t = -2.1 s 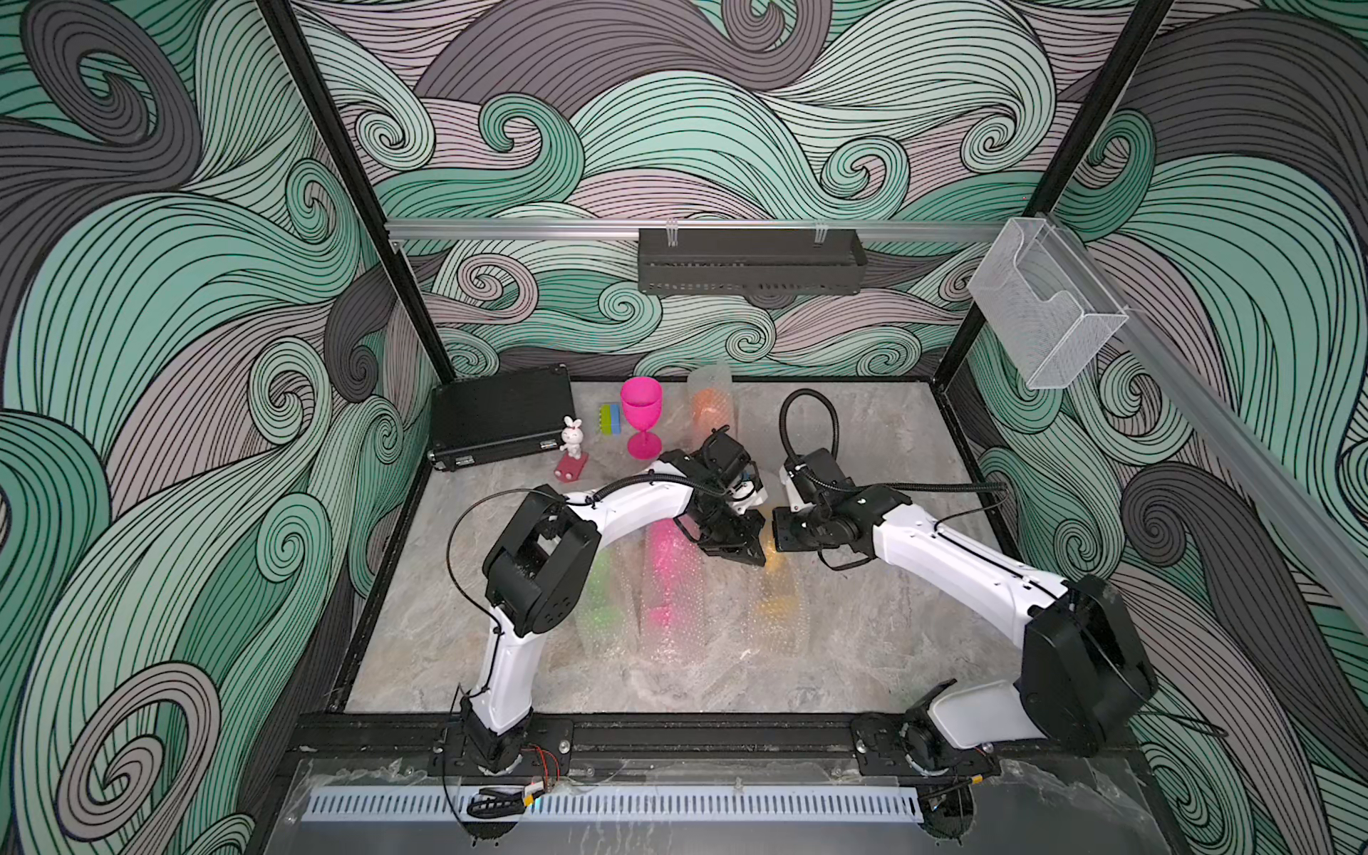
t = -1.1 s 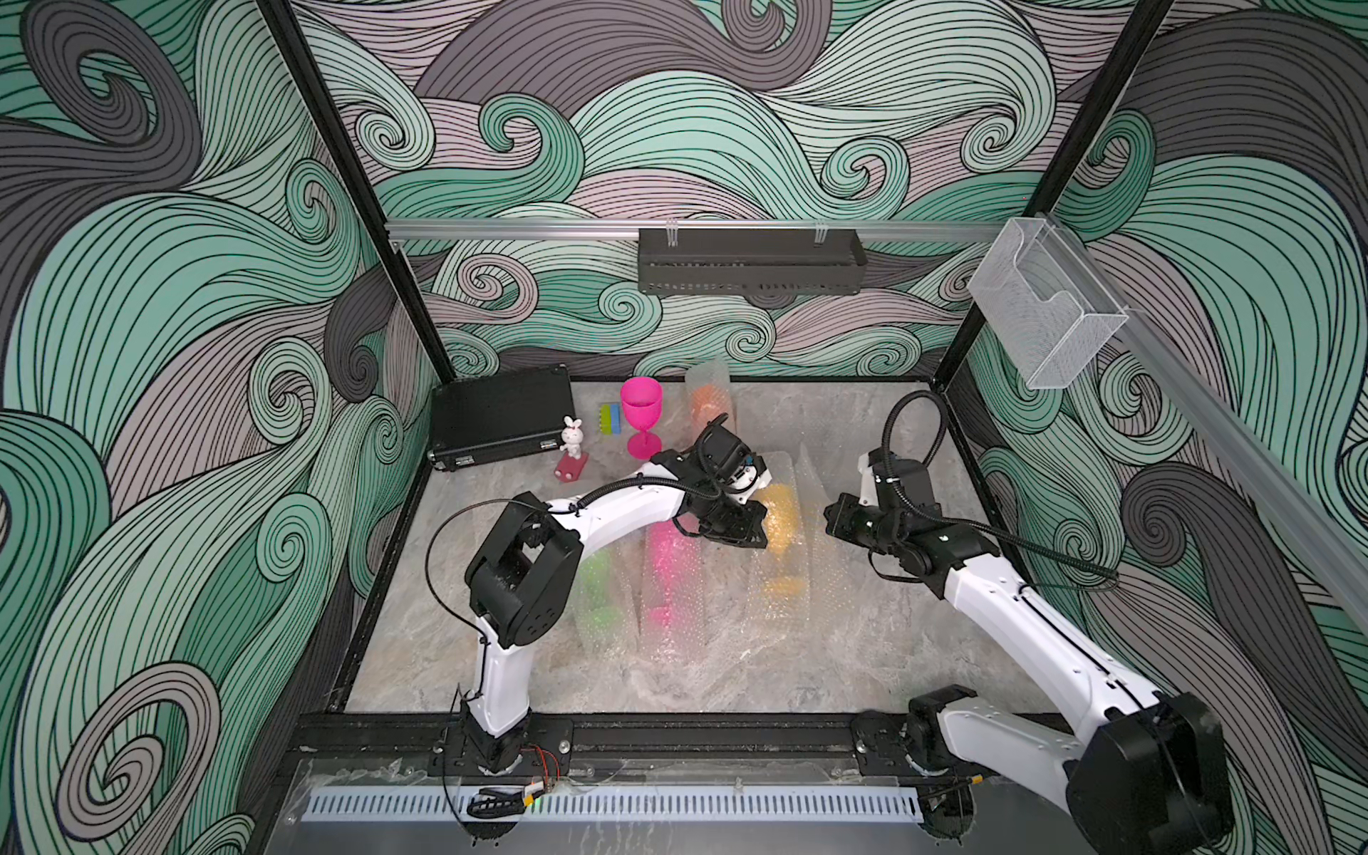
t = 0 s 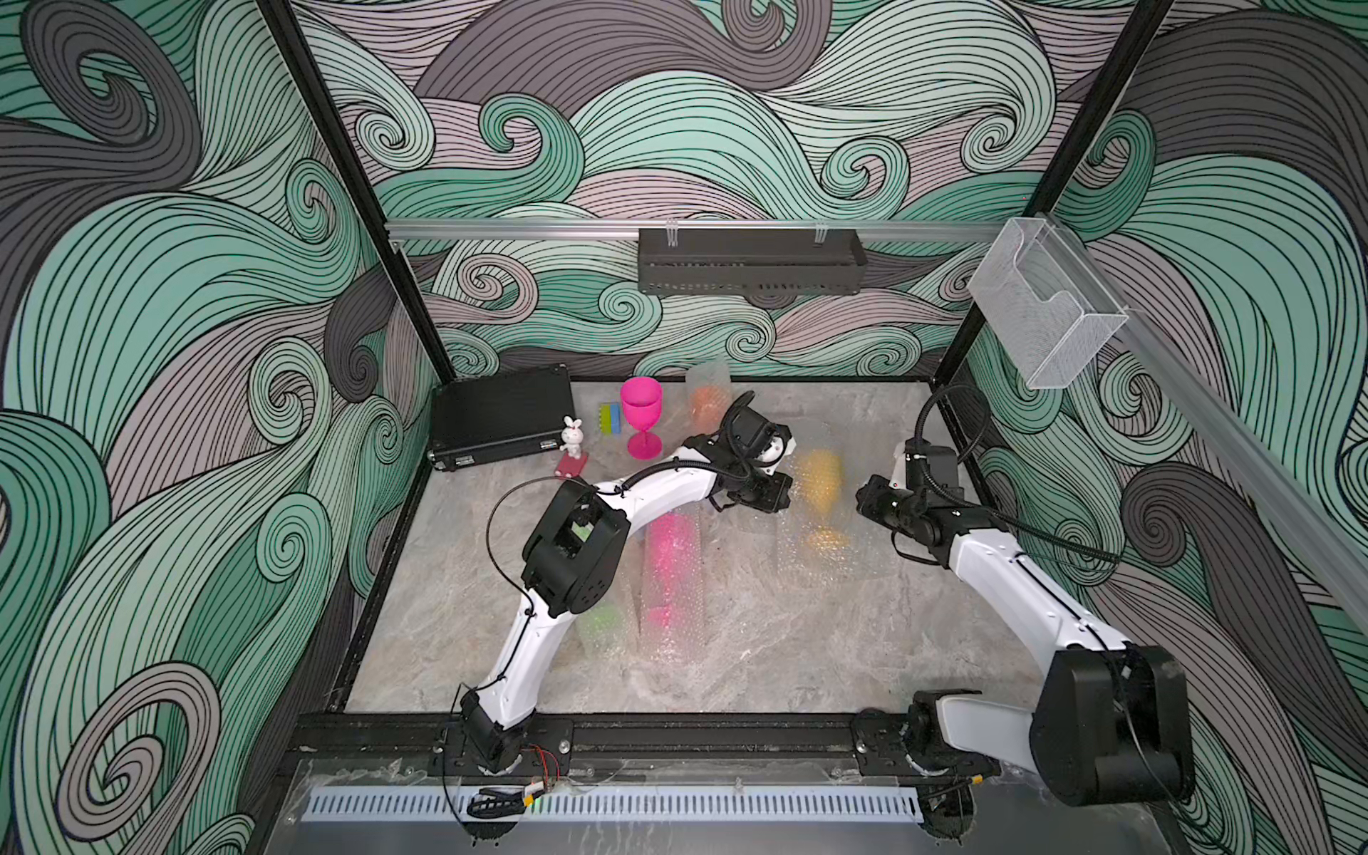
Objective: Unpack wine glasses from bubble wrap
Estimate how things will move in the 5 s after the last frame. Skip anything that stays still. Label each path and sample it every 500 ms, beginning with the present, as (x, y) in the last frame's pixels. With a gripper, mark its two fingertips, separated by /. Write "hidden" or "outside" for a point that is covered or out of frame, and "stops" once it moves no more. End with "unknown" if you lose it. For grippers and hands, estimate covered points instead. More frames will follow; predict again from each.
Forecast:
yellow wine glass: (823, 498) (815, 497) (810, 496) (814, 492) (821, 482) (800, 474) (754, 486) (736, 492) (725, 497) (711, 488) (645, 460)
robot's left gripper: (785, 503)/(786, 503) (733, 508)/(741, 508) (727, 490)/(738, 489) (726, 488)/(739, 486) (725, 476)/(738, 473) (714, 444)/(729, 438) (687, 442)/(703, 430) (691, 467)/(704, 456) (697, 476)/(700, 474) (690, 480)/(691, 480) (606, 441)/(607, 441)
robot's right gripper: (857, 493)/(866, 498) (825, 507)/(841, 515) (791, 507)/(814, 515) (798, 516)/(806, 518) (814, 507)/(819, 508) (786, 500)/(792, 498) (756, 513)/(761, 509) (741, 522)/(746, 517) (732, 521)/(736, 515) (720, 526)/(740, 502) (729, 515)/(759, 488)

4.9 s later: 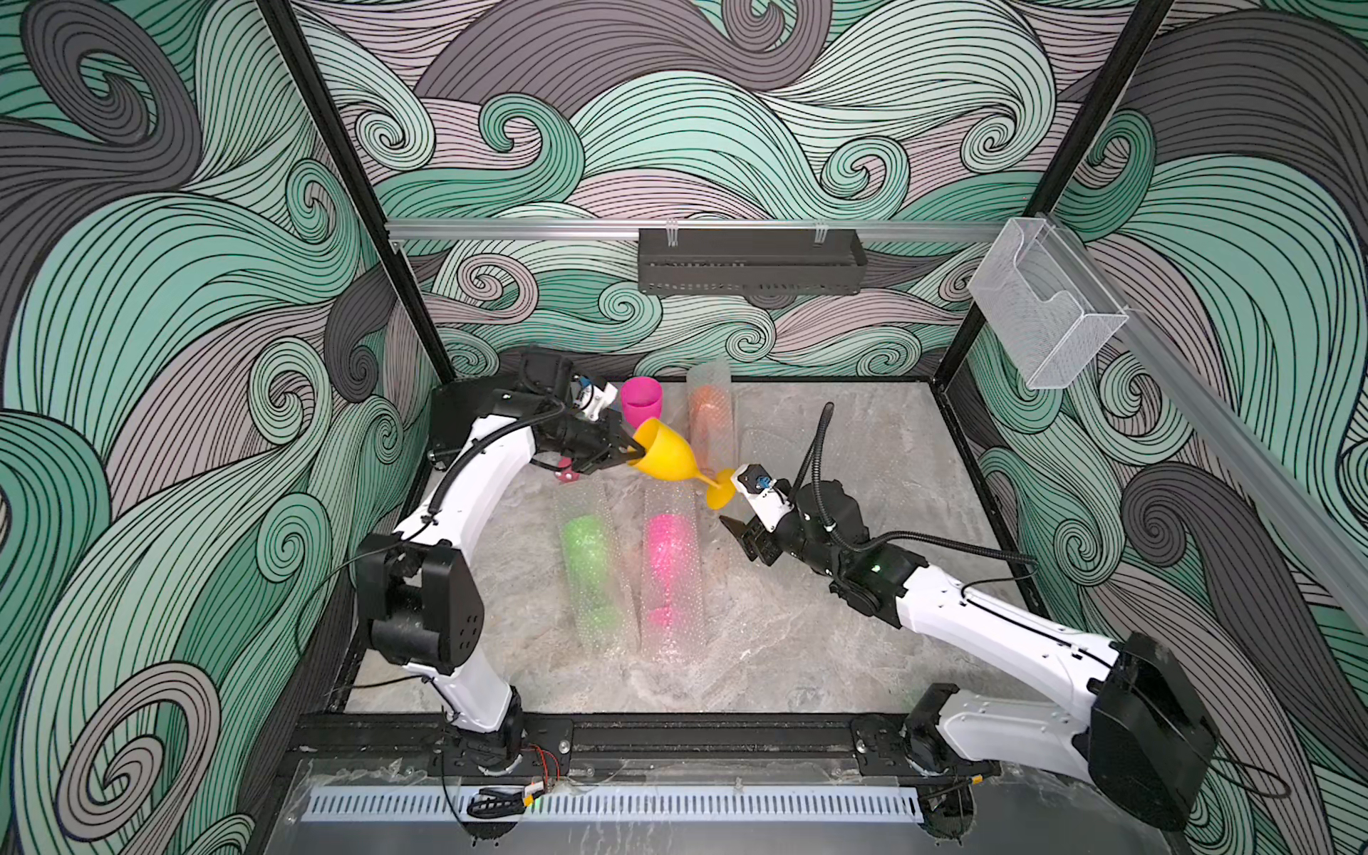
yellow wine glass: (680, 462) (549, 455) (517, 467) (498, 474) stops
robot's left gripper: (641, 454)/(642, 453) (511, 451)/(513, 450) (470, 469)/(471, 468) (461, 469)/(463, 468) (456, 473)/(475, 464) (453, 436)/(479, 422) (568, 439)/(593, 430) (687, 478)/(711, 474) (738, 511)/(763, 511) (736, 547)/(761, 550) (743, 536)/(766, 539)
robot's right gripper: (722, 518)/(750, 489) (740, 495)/(771, 481) (746, 498)/(777, 486) (746, 500)/(777, 488) (745, 503)/(776, 491) (759, 500)/(792, 492) (825, 509)/(861, 519) (851, 531)/(888, 547) (843, 547)/(872, 561) (839, 545)/(845, 548) (853, 521)/(855, 522)

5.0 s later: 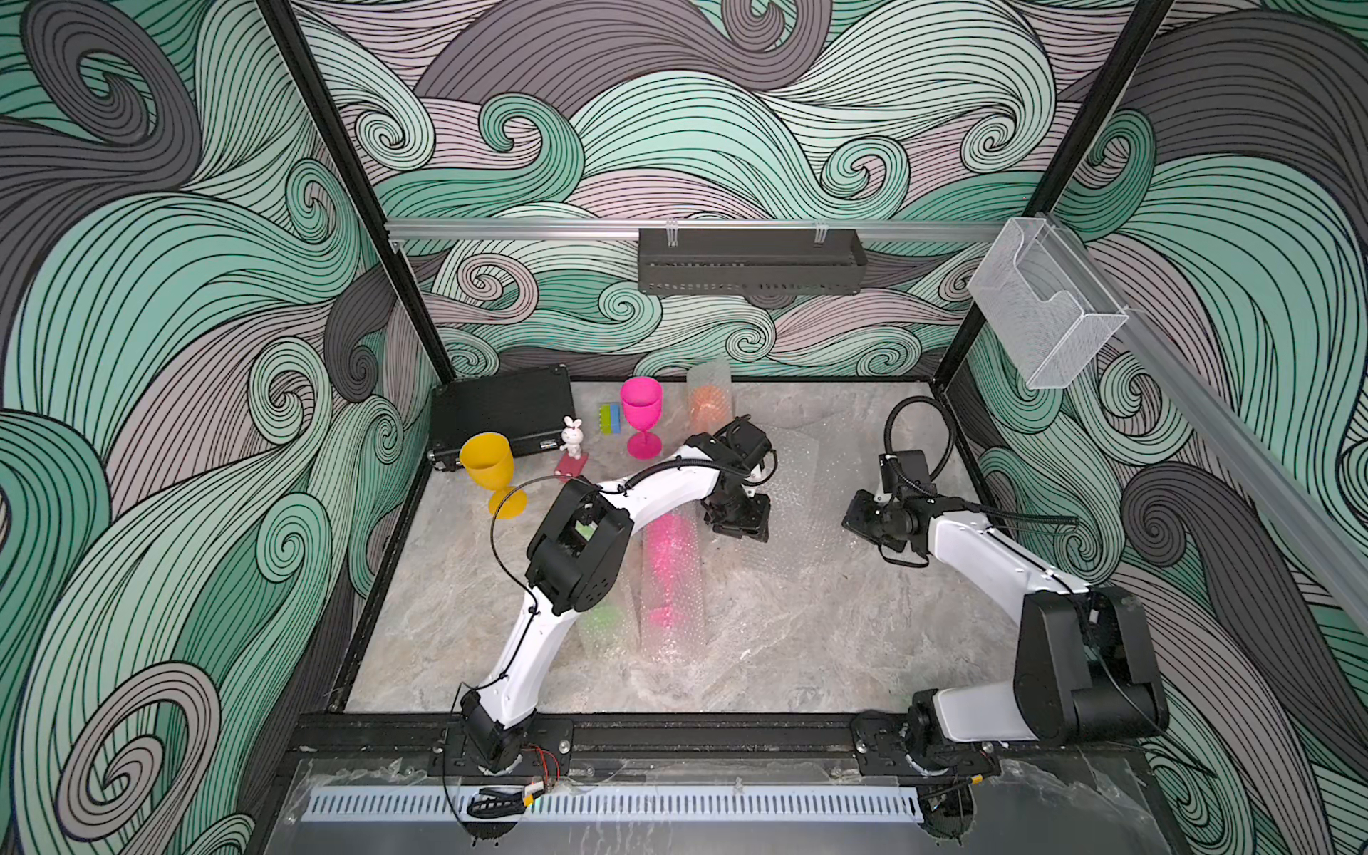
pink wine glass: (667, 566) (667, 566) (667, 566) (667, 566) (667, 566) (667, 566) (670, 566) (683, 563) (697, 562) stops
clear bubble wrap sheet: (814, 496) (844, 483) stops
clear bubble wrap sheet: (671, 571) (671, 571) (671, 571) (671, 571) (671, 571) (671, 571) (675, 571) (687, 567) stops
robot's left gripper: (743, 536)/(766, 539) (741, 523)/(764, 526) (734, 509)/(758, 511) (700, 499)/(726, 500) (627, 514)/(654, 512) (607, 534)/(634, 529) (609, 534)/(635, 527) (628, 544)/(651, 535) (661, 564)/(684, 557) (672, 579)/(690, 574) (683, 571)/(685, 570)
robot's right gripper: (853, 521)/(855, 522) (894, 498)/(898, 500) (882, 501)/(913, 517) (861, 495)/(895, 511) (750, 515)/(783, 521) (666, 541)/(701, 536) (681, 566)/(701, 560) (704, 561)/(705, 561) (721, 557)/(722, 557) (718, 559)/(720, 558) (712, 552)/(728, 548)

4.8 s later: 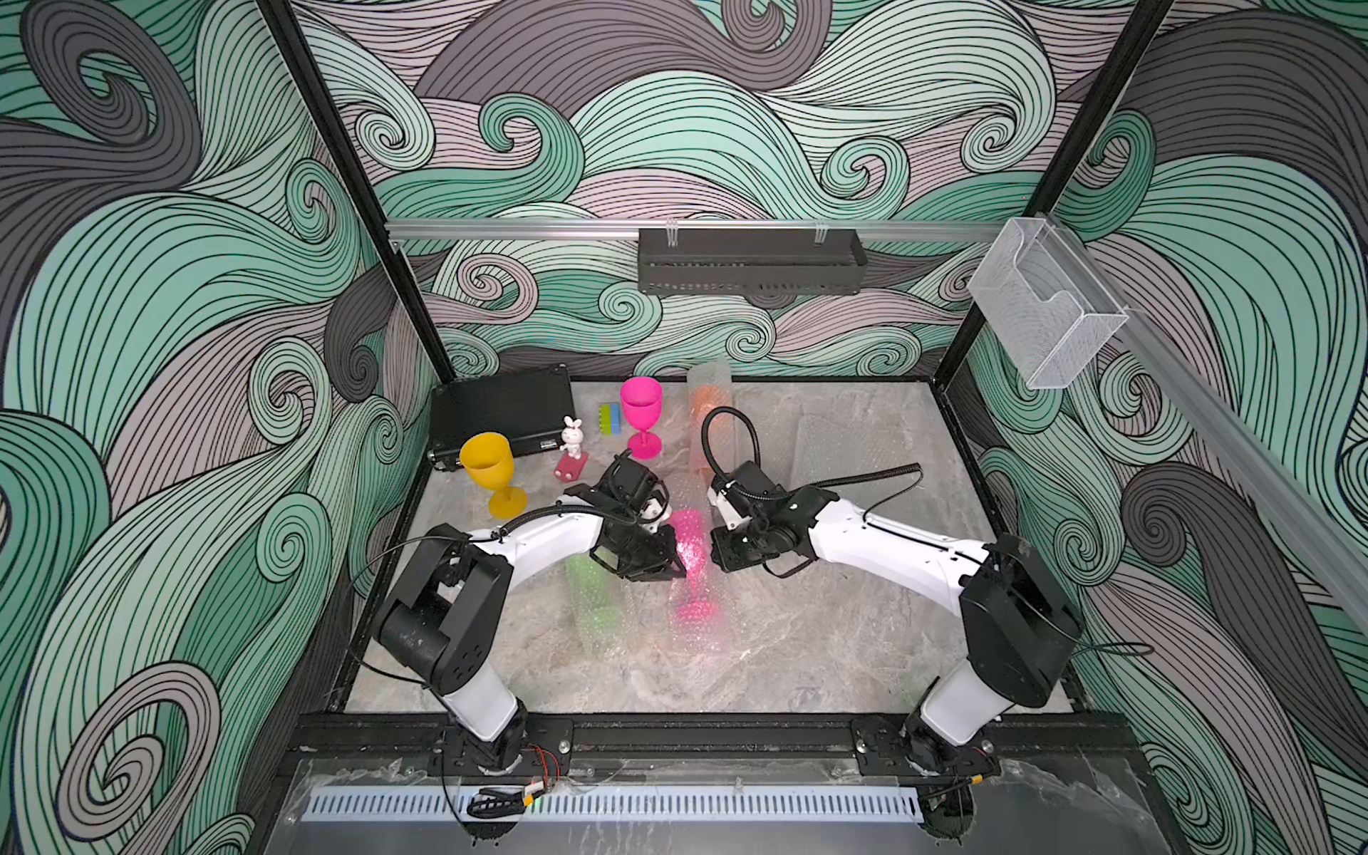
robot's right gripper: (713, 558)/(723, 555) (710, 556)/(730, 550) (721, 562)/(737, 556) (715, 558)/(732, 552) (707, 543)/(724, 538) (703, 540)/(716, 537) (711, 523)/(715, 523) (716, 545)/(735, 542) (731, 565)/(750, 561) (734, 575)/(751, 572) (736, 573)/(737, 572)

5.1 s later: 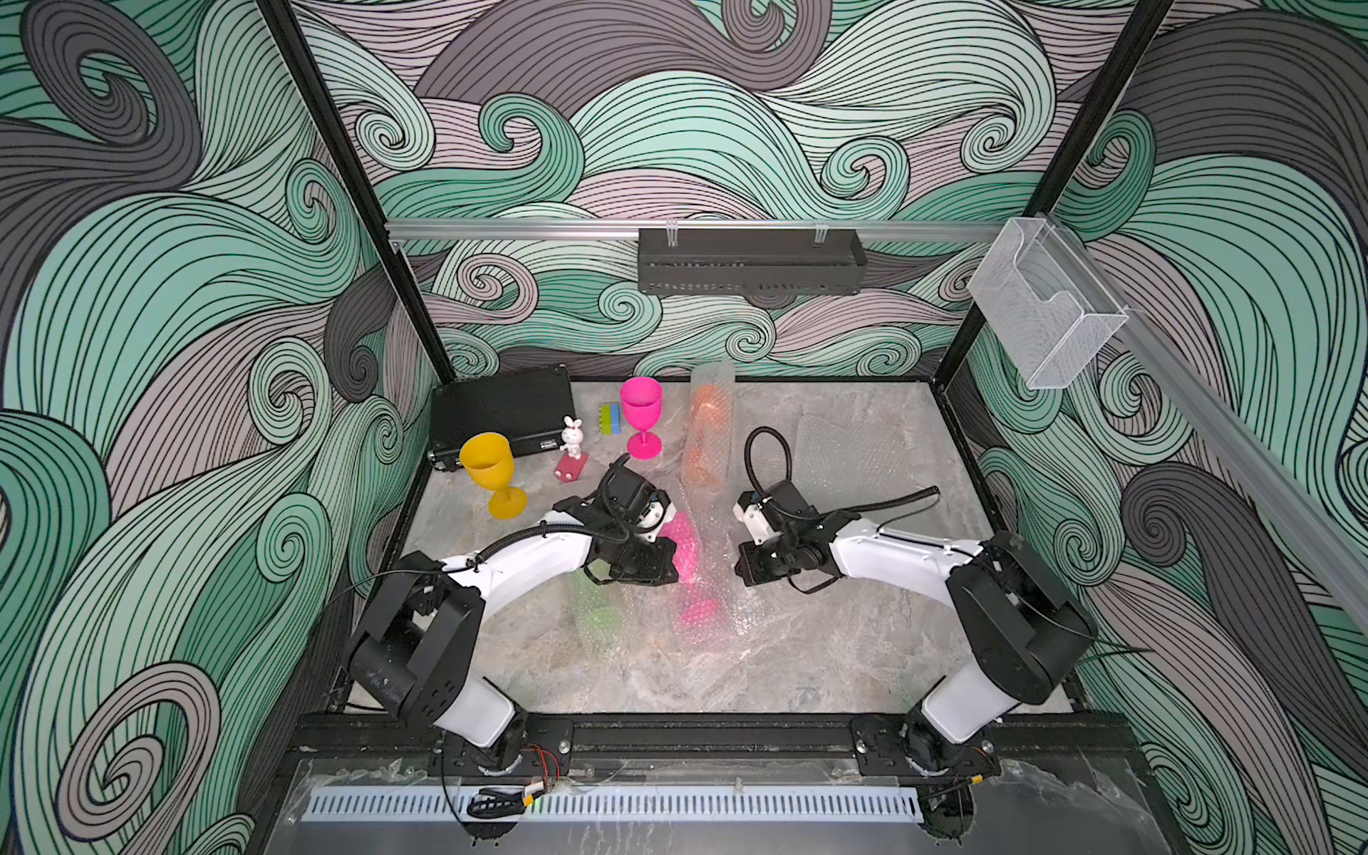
pink wine glass: (688, 566) (705, 563) (711, 564) (710, 569) (704, 570) (702, 571) (715, 571) stops
clear bubble wrap sheet: (703, 569) (720, 565) (735, 567) (744, 569) (743, 571) (744, 573) (756, 574) stops
robot's left gripper: (675, 579)/(676, 579) (686, 576)/(687, 576) (694, 569)/(700, 571) (683, 561)/(703, 566) (692, 553)/(717, 558) (677, 571)/(688, 575) (675, 565)/(676, 565) (647, 565)/(653, 567) (664, 547)/(685, 548) (674, 562)/(697, 560) (659, 557)/(681, 551)
robot's right gripper: (737, 571)/(737, 571) (752, 576)/(753, 575) (790, 579)/(791, 579) (803, 584)/(803, 584) (799, 583)/(800, 583) (804, 581)/(804, 581) (838, 582)/(839, 582) (839, 578)/(865, 586) (823, 559)/(848, 566) (753, 577)/(775, 579) (721, 591)/(741, 590)

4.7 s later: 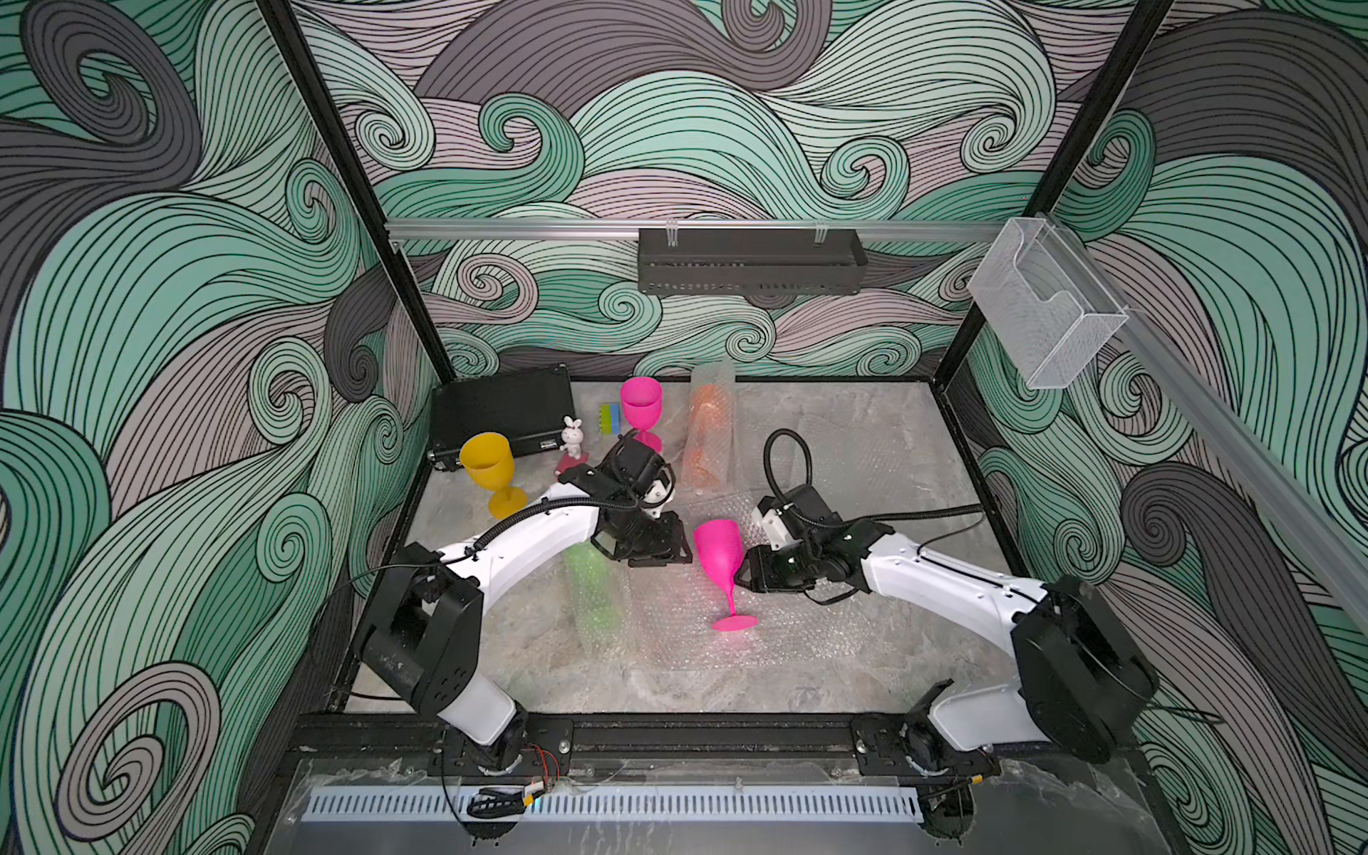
pink wine glass: (725, 571) (725, 571) (720, 564) (716, 551) (725, 537) (718, 538) (711, 542) (706, 548) (683, 531) (585, 493) (521, 502)
robot's left gripper: (668, 562)/(690, 559) (658, 555)/(679, 549) (654, 550)/(675, 542) (645, 537)/(664, 526) (649, 505)/(665, 490) (670, 508)/(683, 492) (675, 522)/(685, 516) (674, 534)/(675, 534) (652, 521)/(654, 520) (548, 480)/(549, 480) (483, 502)/(484, 501)
robot's right gripper: (735, 580)/(757, 581) (721, 594)/(737, 592) (721, 594)/(728, 593) (722, 582)/(726, 580) (729, 565)/(732, 561) (724, 564)/(727, 559) (723, 567)/(727, 561) (722, 576)/(726, 568) (714, 580)/(730, 552) (717, 565)/(737, 537) (722, 555)/(745, 532)

